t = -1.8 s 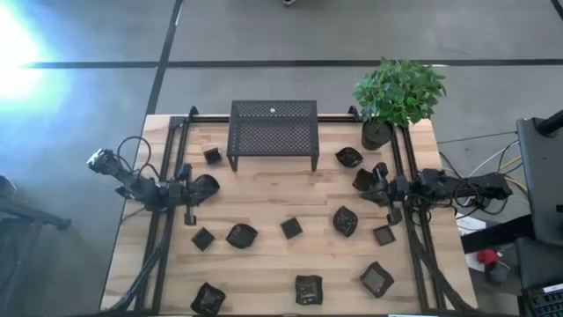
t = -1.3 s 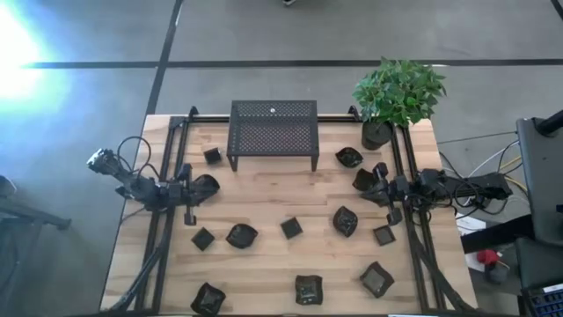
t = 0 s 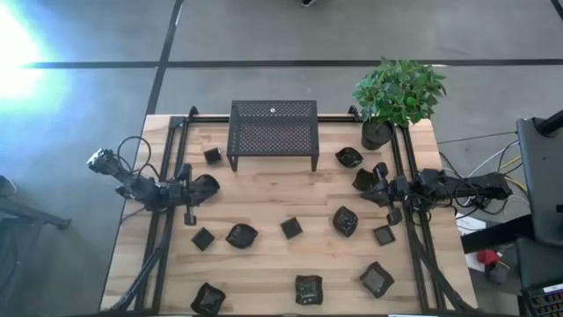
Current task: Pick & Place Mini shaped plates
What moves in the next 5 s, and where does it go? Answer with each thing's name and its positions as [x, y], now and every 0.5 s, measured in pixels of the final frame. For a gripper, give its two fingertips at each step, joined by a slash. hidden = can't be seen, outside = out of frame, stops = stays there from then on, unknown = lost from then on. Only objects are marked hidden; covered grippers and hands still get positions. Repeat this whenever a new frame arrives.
robot's right gripper: [360, 196]/[360, 196] [362, 194]/[362, 193] [364, 192]/[364, 192] [367, 190]/[367, 190] [367, 190]/[367, 190] [367, 190]/[367, 190] [364, 176]/[364, 176] stops

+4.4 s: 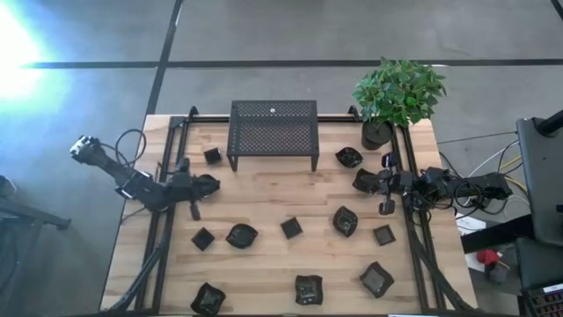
black leaf-shaped mini plate: [205, 186] hidden hidden hidden hidden hidden [205, 186] [205, 185] [207, 181] [211, 164] [215, 134]
robot's left gripper: [224, 186]/[224, 186] [221, 183]/[221, 183] [219, 181]/[220, 182] [217, 182]/[222, 185] [215, 187]/[219, 190] [213, 188]/[218, 191] [212, 189]/[216, 192] [213, 190]/[213, 190] [221, 186]/[221, 186] [220, 174]/[220, 174] [234, 131]/[234, 131]

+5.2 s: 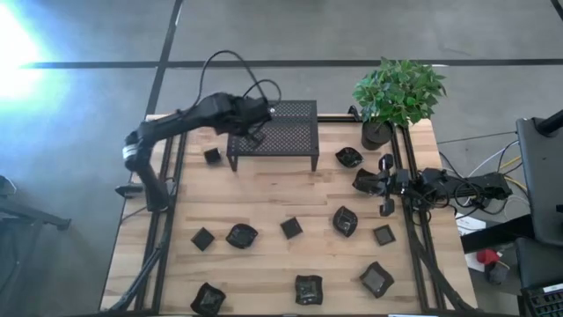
black leaf-shaped mini plate: [229, 122] [253, 117] stops
robot's left gripper: [242, 123]/[242, 123] [257, 119]/[257, 119] stops

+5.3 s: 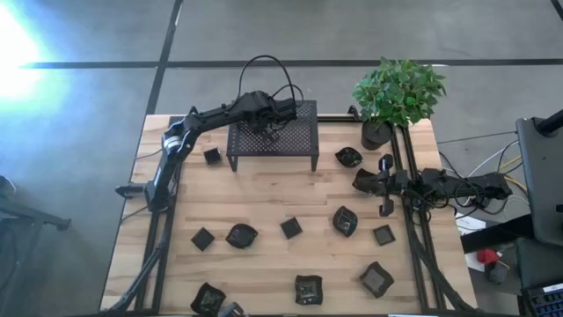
robot's left gripper: [253, 121]/[253, 121] [254, 120]/[254, 120] [254, 118]/[256, 121] [256, 113]/[259, 116] [259, 103]/[261, 106] [267, 122]/[269, 125] [263, 142]/[263, 142] [271, 165]/[271, 165] [269, 170]/[269, 170] stops

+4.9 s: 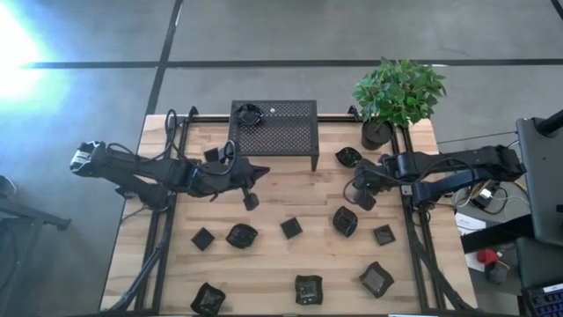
black square mini plate: hidden hidden hidden [366, 181] [366, 181] [365, 180] [358, 171] [352, 162] [334, 142] [309, 121] [300, 114]
robot's right gripper: [364, 186]/[364, 185] [362, 188]/[363, 185] [360, 190]/[363, 185] [358, 192]/[361, 187] [357, 193]/[359, 189] [355, 189]/[355, 189] [349, 183]/[349, 183] [328, 170]/[328, 170] [312, 148]/[312, 148] [298, 132]/[298, 132] [295, 125]/[295, 125]

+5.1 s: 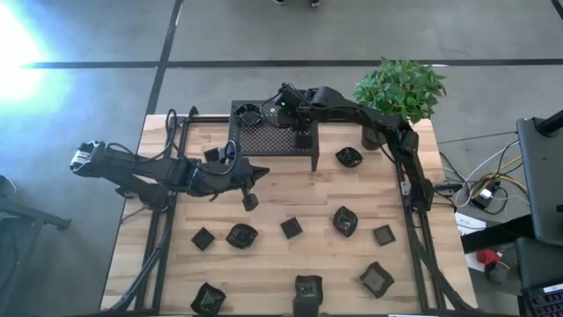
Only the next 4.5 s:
robot's left gripper: [269, 170]/[269, 170] [269, 170]/[269, 170] [269, 170]/[269, 170] [269, 170]/[269, 170] [263, 172]/[263, 172] [237, 186]/[237, 186] [218, 206]/[218, 206] [202, 219]/[202, 219] [200, 223]/[203, 225] [198, 229]/[201, 231]
robot's right gripper: [295, 126]/[295, 126] [295, 125]/[295, 125] [295, 127]/[295, 123] [298, 120]/[298, 115] [306, 118]/[306, 115] [309, 142]/[309, 142] [315, 147]/[315, 147] [320, 154]/[320, 154] stops

